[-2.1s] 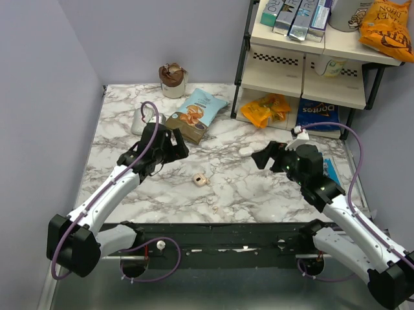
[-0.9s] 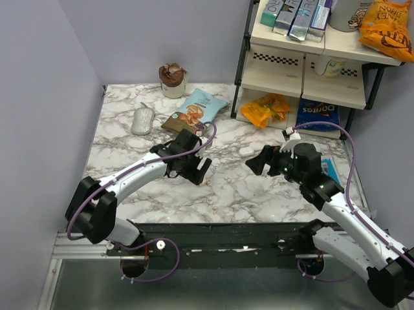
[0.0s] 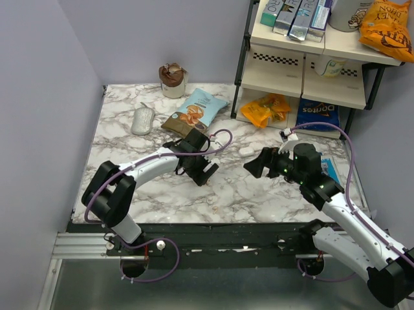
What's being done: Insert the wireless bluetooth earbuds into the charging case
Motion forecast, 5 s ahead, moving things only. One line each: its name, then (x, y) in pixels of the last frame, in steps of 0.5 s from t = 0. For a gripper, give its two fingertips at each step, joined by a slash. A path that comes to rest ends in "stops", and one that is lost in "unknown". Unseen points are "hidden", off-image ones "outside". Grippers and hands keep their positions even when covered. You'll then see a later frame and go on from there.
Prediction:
robot's left gripper: (195, 170)/(206, 183) (195, 173)/(206, 185) (196, 173)/(206, 184) (198, 174)/(206, 182) (196, 167)/(207, 171) (191, 166)/(206, 170) (192, 168)/(207, 171) (196, 168)/(204, 170) (207, 152)/(216, 158) (210, 157)/(217, 168) (210, 153)/(217, 165)
robot's right gripper: (245, 165)/(260, 162) (246, 167)/(261, 164) (246, 167)/(261, 164) (246, 167)/(261, 164) (247, 166)/(262, 164) (247, 167)/(262, 165) (247, 168)/(262, 166) (247, 169)/(262, 167) (238, 146)/(258, 140) (228, 152)/(246, 142) (215, 163)/(230, 151)

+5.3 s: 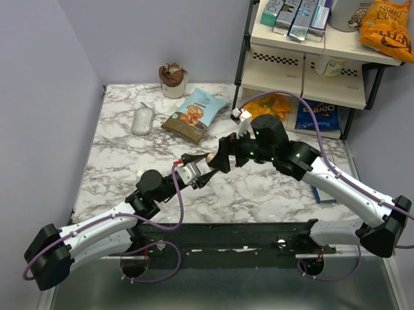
beige charging case: (212, 160) (212, 161) (212, 161) (212, 161) (212, 161) (214, 159) (221, 154) (231, 161) (229, 164) (225, 166) (223, 167)
robot's left gripper: (212, 156)/(219, 168) (212, 156)/(219, 168) (210, 156)/(217, 168) (209, 155)/(217, 167) (209, 156)/(217, 168) (211, 154)/(219, 166) (202, 145)/(219, 162) (220, 152)/(227, 174) (226, 165)/(226, 186) (227, 165)/(228, 179) (227, 168)/(228, 176)
robot's right gripper: (210, 163)/(225, 153) (212, 160)/(228, 151) (216, 156)/(233, 147) (215, 155)/(227, 148) (215, 156)/(221, 152) (218, 154)/(218, 154) (226, 147)/(226, 147) (236, 155)/(236, 155) (235, 154)/(235, 154) (228, 157)/(228, 157) (226, 158)/(226, 158)

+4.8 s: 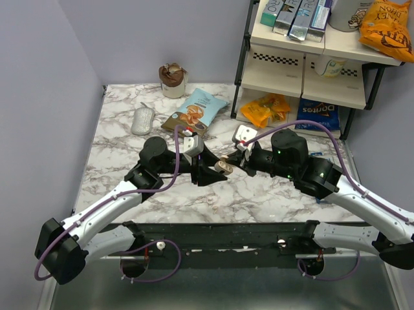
beige charging case: (224, 167) (223, 166) (223, 165) (221, 165) (220, 165) (206, 166) (190, 163) (182, 159) stops
robot's left gripper: (227, 166)/(228, 177) (227, 165)/(228, 177) (227, 168)/(228, 175) (227, 167)/(228, 173) (227, 168)/(228, 173) (215, 170)/(217, 175) (197, 161)/(199, 167) (192, 158)/(195, 162) (184, 158)/(188, 161) (187, 160)/(191, 164) (187, 160)/(191, 163)
robot's right gripper: (227, 158)/(227, 158) (226, 158)/(226, 158) (225, 158)/(225, 158) (224, 157)/(224, 157) (223, 159)/(224, 156) (229, 148)/(247, 130) (227, 174)/(241, 165) (213, 184)/(221, 179) (210, 186)/(218, 181) (213, 210)/(221, 205) (213, 210)/(221, 205)

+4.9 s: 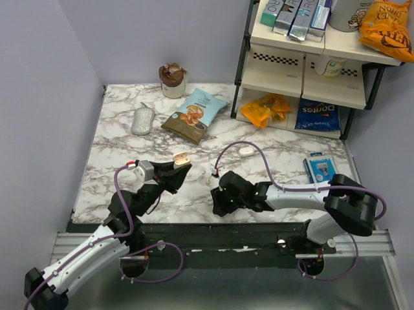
robot's right gripper: (214, 211)/(222, 206) (213, 207)/(220, 202) (218, 203)/(225, 198) (220, 207)/(230, 201) (222, 208)/(226, 204) (229, 197)/(231, 196) (230, 176)/(231, 175) (225, 172)/(230, 168) (222, 169)/(235, 163) (213, 162)/(224, 163) (217, 161)/(226, 165)

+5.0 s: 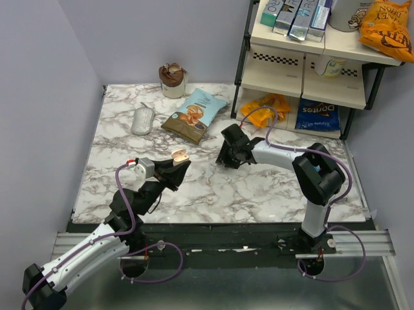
robot's right gripper: (217, 161)/(226, 165) (218, 160)/(222, 162) (221, 160)/(225, 161) (222, 158)/(232, 159) (221, 159)/(231, 159) (224, 160)/(228, 160) (219, 164)/(221, 163) (215, 165)/(226, 156) (215, 162)/(228, 159) (216, 161)/(226, 162) (218, 162)/(225, 163)

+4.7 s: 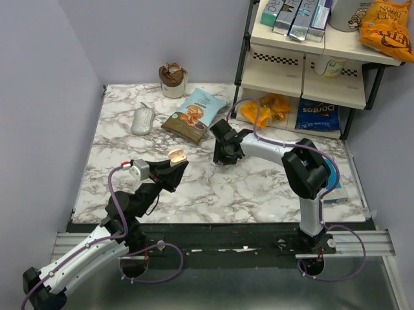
beige charging case: (177, 157) (178, 157) (179, 158) (180, 158) (188, 148) (201, 128) (214, 109) (219, 100) stops
beige earbud: (221, 163) (221, 163) (221, 163) hidden hidden hidden (239, 92) (234, 93) (233, 92) (228, 94) (227, 94)
robot's left gripper: (184, 157)/(188, 160) (184, 158)/(188, 161) (184, 158)/(188, 161) (185, 158)/(189, 161) (193, 149)/(197, 152) (214, 120)/(218, 125) (223, 104)/(227, 110) (227, 99)/(231, 105) stops
robot's right gripper: (216, 162)/(226, 163) (219, 162)/(225, 163) (221, 162)/(224, 162) (230, 156)/(233, 157) (235, 121)/(239, 120) (251, 88)/(255, 87) (238, 92)/(241, 90) (229, 95)/(233, 92) (231, 92)/(234, 89) (226, 94)/(230, 91) (225, 93)/(229, 91)

